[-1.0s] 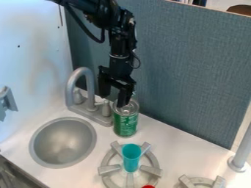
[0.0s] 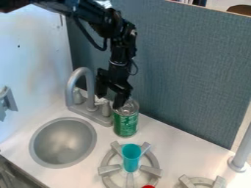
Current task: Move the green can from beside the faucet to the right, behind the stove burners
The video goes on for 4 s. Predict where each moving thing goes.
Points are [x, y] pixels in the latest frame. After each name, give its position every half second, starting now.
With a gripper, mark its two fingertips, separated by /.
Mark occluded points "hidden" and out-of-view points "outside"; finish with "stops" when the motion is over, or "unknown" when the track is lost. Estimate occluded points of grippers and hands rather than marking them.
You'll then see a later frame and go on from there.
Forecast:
green can: [126, 118] [126, 118] [126, 118] [129, 115] [137, 118] [162, 127] [178, 134] [180, 136] [180, 136]
black robot gripper: [100, 97]/[116, 108] [99, 96]/[116, 107] [101, 100]/[118, 111] [109, 100]/[127, 109] [119, 108]/[138, 113] [145, 116]/[164, 121] [159, 116]/[179, 123] [152, 109]/[172, 119] [144, 113]/[163, 128]

